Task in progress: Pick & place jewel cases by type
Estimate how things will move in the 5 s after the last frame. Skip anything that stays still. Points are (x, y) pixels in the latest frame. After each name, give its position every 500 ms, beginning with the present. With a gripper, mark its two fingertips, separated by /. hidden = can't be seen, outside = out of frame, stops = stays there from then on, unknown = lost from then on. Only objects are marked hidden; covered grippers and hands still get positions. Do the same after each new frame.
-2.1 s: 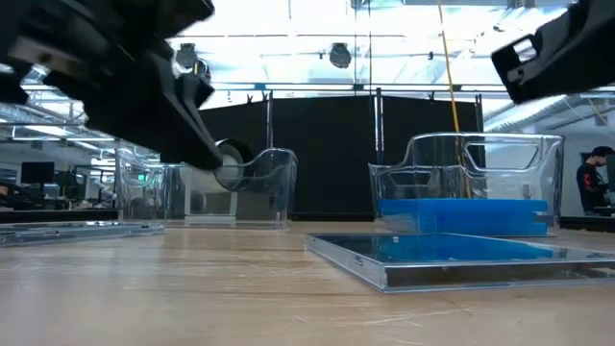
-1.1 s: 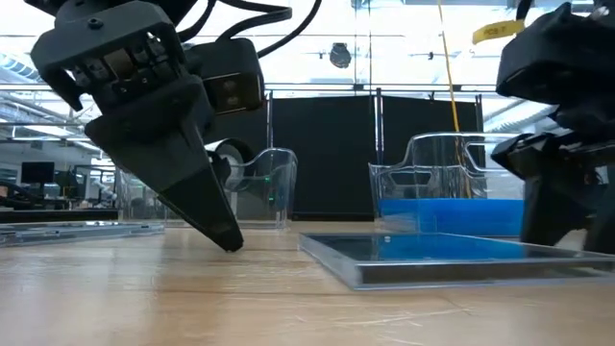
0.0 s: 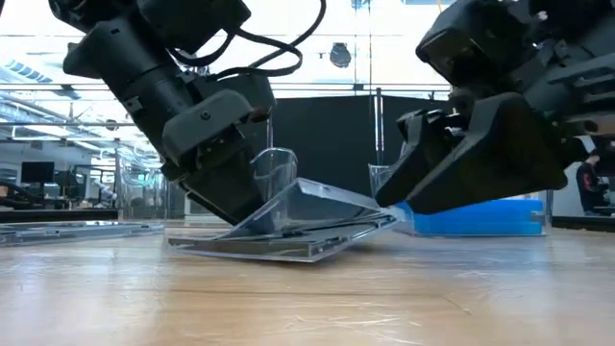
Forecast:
jewel case with black tray: (286, 227) (291, 249) (293, 249) (293, 249) (290, 249) (282, 249) (271, 240) (254, 208) (237, 177) (225, 152) (236, 152)
robot's left gripper: (262, 235)/(272, 236) (260, 240)/(268, 240) (257, 219)/(257, 219) (181, 231)/(176, 240) (213, 254)/(210, 263) (218, 254)/(215, 262) (218, 254)/(215, 262) (218, 254)/(215, 261) (221, 253)/(219, 260) (224, 252)/(222, 258) (237, 245)/(236, 251)
robot's right gripper: (378, 214)/(359, 205) (387, 232)/(370, 218) (423, 267)/(398, 245) (408, 260)/(389, 239) (402, 256)/(383, 235) (375, 253)/(361, 231) (366, 238)/(353, 216) (343, 181)/(334, 165) (316, 138)/(312, 125) (290, 109)/(295, 103) (280, 103)/(284, 105)

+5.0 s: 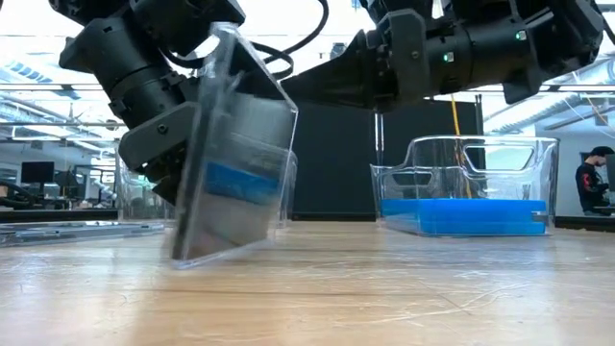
jewel case with black tray: (236, 152) (225, 148) (223, 145) (232, 151) (254, 172) (378, 242) (406, 258) (362, 257) (307, 255) (245, 254) (108, 251)
robot's left gripper: (237, 245)/(236, 251) (243, 242)/(242, 247) (243, 242)/(243, 246) (244, 241)/(244, 245) (243, 240)/(242, 245) (250, 236)/(249, 240) (230, 244)/(206, 239) (247, 234)/(232, 225) (251, 233)/(238, 225) (154, 263)/(125, 263) (88, 186)/(51, 176)
robot's right gripper: (280, 103)/(284, 105) (273, 94)/(271, 98) (274, 101)/(271, 104) (258, 99)/(261, 102) (247, 99)/(252, 101) (274, 103)/(272, 101) (505, 222)/(461, 213) (468, 295)/(436, 276) (388, 230)/(365, 217) (436, 274)/(411, 257) (404, 262)/(386, 248)

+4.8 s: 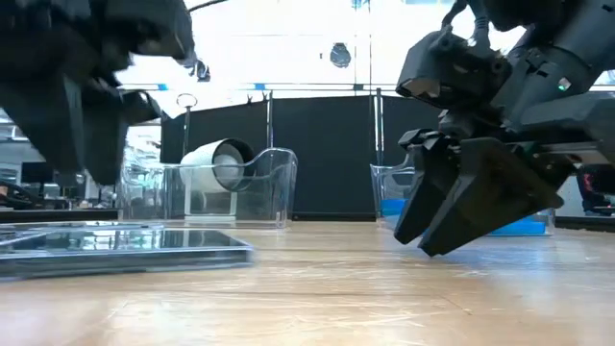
jewel case with black tray: (111, 251) (104, 251) (139, 251) (194, 247) (234, 231) (218, 176) (211, 168) (211, 164) (211, 159) (204, 153) (205, 153)
robot's left gripper: (109, 195)/(70, 185) outside (69, 274)/(39, 283) (163, 265)/(149, 271) (175, 262)/(162, 268) (185, 259)/(172, 265) stops
robot's right gripper: (416, 268)/(396, 254) (391, 255)/(375, 242) (360, 238)/(349, 227) (348, 282)/(339, 267) (322, 238)/(315, 225) (299, 152)/(297, 147) (288, 128)/(286, 124) (296, 148)/(290, 134) (278, 130)/(276, 118) (259, 105)/(260, 93) (258, 136)/(261, 124)

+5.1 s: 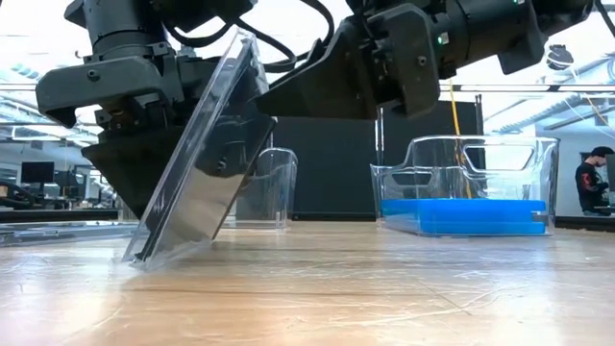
jewel case with black tray: (206, 154) (197, 154) (195, 155) (192, 156) (191, 156) (192, 154) (240, 114) (257, 42) (249, 13) (228, 76) (216, 136)
robot's left gripper: (188, 259)/(175, 265) (186, 260)/(171, 266) (186, 260)/(171, 266) (186, 260)/(170, 267) (186, 226)/(164, 225) (178, 221)/(148, 219) (186, 67)/(153, 42) (166, 12)/outside (150, 9)/(128, 1) outside outside
robot's right gripper: (255, 139)/(258, 128) (257, 144)/(257, 135) (258, 148)/(255, 133) (247, 138)/(247, 121) (273, 193)/(264, 169) (271, 184)/(268, 179) (300, 121)/(299, 121) (300, 42)/(299, 42) outside (248, 79)/(249, 80) (246, 146)/(246, 146)

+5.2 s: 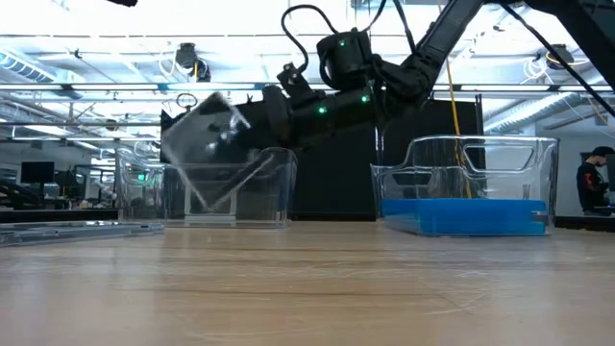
jewel case with black tray: (215, 151) (217, 164) (218, 177) (218, 180) (217, 180) (217, 180) (216, 213) (215, 221) stops
robot's left gripper: (140, 2)/outside (138, 6)/(130, 2) (138, 6)/(130, 2) (138, 6)/(130, 3) (141, 9)/(134, 5) (148, 14)/(143, 13) (148, 15)/(143, 13) (133, 62)/(127, 65) outside outside outside
robot's right gripper: (241, 144)/(242, 146) (235, 141)/(237, 142) (227, 129)/(236, 136) (221, 68)/(225, 80) (223, 99)/(223, 99) (225, 140)/(225, 140) (240, 146)/(240, 146) (248, 34)/(248, 34) (368, 20)/(368, 20) (382, 15)/(382, 15) (383, 10)/(383, 10)

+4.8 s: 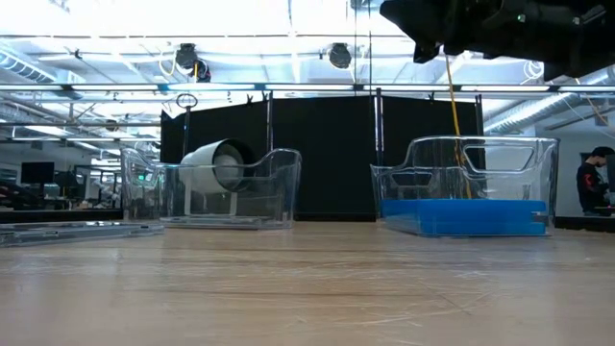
clear jewel case: hidden hidden (14, 272) (204, 240) (242, 234) (242, 234) (250, 234) (259, 234) (265, 234) (274, 235) (269, 200)
robot's left gripper: outside outside outside (232, 222)/(230, 221) (199, 184)/(190, 185) (168, 202)/(169, 206) (142, 237)/(147, 241) (167, 234)/(175, 235) (175, 250)/(185, 250) (197, 242)/(206, 241) (194, 242)/(202, 243)
robot's right gripper: (382, 12)/(382, 12) (384, 8)/(384, 8) (384, 9)/(384, 9) (383, 11)/(383, 11) (385, 43)/(385, 43) (321, 160)/(321, 160) (312, 205)/(312, 205) (328, 226)/(328, 226) (330, 239)/(330, 238) (332, 241)/(331, 240) (330, 171)/(329, 170)

